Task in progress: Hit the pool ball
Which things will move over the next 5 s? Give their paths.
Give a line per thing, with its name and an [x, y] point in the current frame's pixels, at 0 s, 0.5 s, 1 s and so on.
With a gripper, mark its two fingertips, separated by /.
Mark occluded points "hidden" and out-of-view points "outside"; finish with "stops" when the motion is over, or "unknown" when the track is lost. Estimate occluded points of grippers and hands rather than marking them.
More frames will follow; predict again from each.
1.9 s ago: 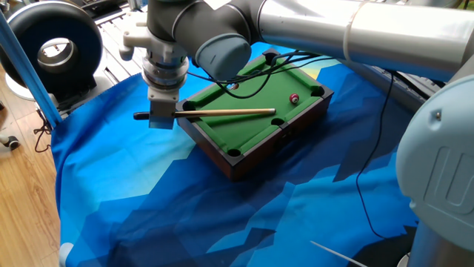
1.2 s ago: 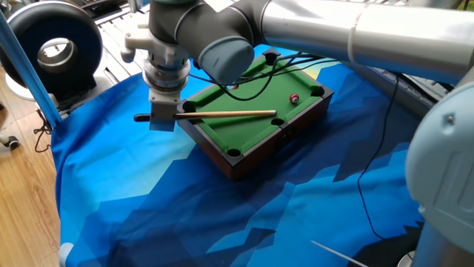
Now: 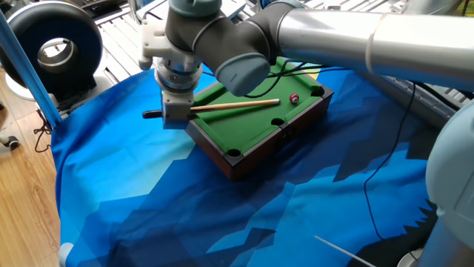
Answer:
wooden pool cue: [210, 108] [223, 106] [229, 104] [230, 104] [238, 104] [233, 103] [212, 106] [206, 107] [221, 102] [226, 101] [222, 104]
dark red pool ball: [294, 99] [298, 99] [302, 96] [303, 96] [304, 94] [305, 92] [306, 92] [307, 92] stops
gripper: [166, 114]/[166, 111] [179, 112]/[179, 110] [186, 106]/[186, 104] [183, 107]/[183, 105] [196, 107]/[196, 104] [196, 104]/[197, 102] [164, 100]/[165, 98] [157, 97]/[158, 95] [174, 91]/[175, 89] [184, 88]/[186, 86] [175, 91]/[177, 90]

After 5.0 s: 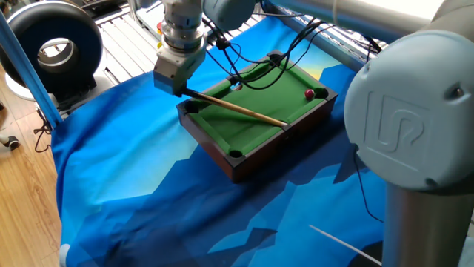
wooden pool cue: [222, 104] [218, 101] [224, 100] [234, 104] stops
dark red pool ball: [310, 94] [303, 95] [309, 98] [319, 105] [321, 106] stops
miniature pool table: [256, 114] [251, 114] [256, 118] [265, 124] stops
gripper: [175, 91]/[177, 89] [172, 88]/[174, 86] [185, 83]/[187, 82] [196, 86]/[198, 84] [195, 89]/[197, 88] [196, 91]/[198, 90] [198, 91]/[200, 89] [188, 93]/[200, 84] [183, 92]/[201, 78] [184, 91]/[206, 72] [181, 89]/[203, 69]

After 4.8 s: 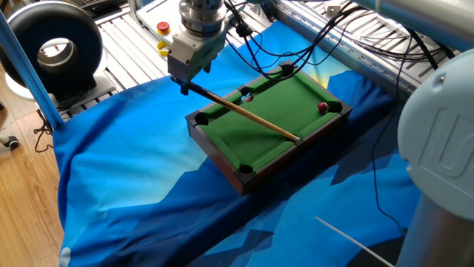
gripper: [184, 91]/[206, 71] [180, 88]/[200, 68] [179, 87]/[198, 66] [179, 93]/[196, 63] [188, 100]/[203, 68] [193, 101]/[205, 76] [200, 92]/[202, 90] [200, 92]/[201, 90] [199, 93]/[201, 91] [198, 95]/[199, 93] [191, 91]/[193, 89]

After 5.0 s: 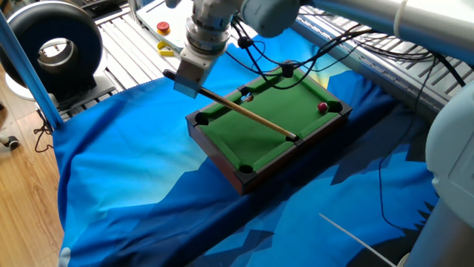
wooden pool cue: [230, 105] [227, 106] [232, 106] [239, 107] [243, 108] [247, 109] [249, 111] [250, 113] [252, 113] stops
gripper: [191, 91]/[192, 89] [184, 86]/[186, 85] [193, 88]/[195, 87] [210, 89]/[212, 88] [219, 93]/[221, 92] [222, 94]/[224, 93] [223, 94]/[226, 93] [225, 96]/[227, 95] [224, 95]/[226, 93] [222, 95]/[229, 90] [218, 96]/[231, 88]

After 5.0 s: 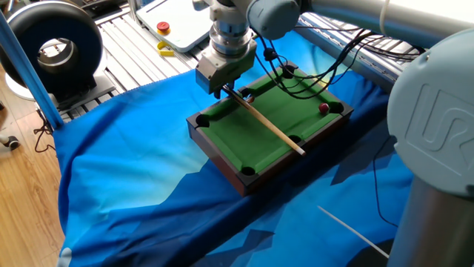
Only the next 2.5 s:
gripper: [218, 96]/[230, 88] [214, 93]/[235, 78] [217, 93]/[235, 72] [214, 92]/[229, 70] [213, 94]/[226, 71] [215, 92]/[223, 75]

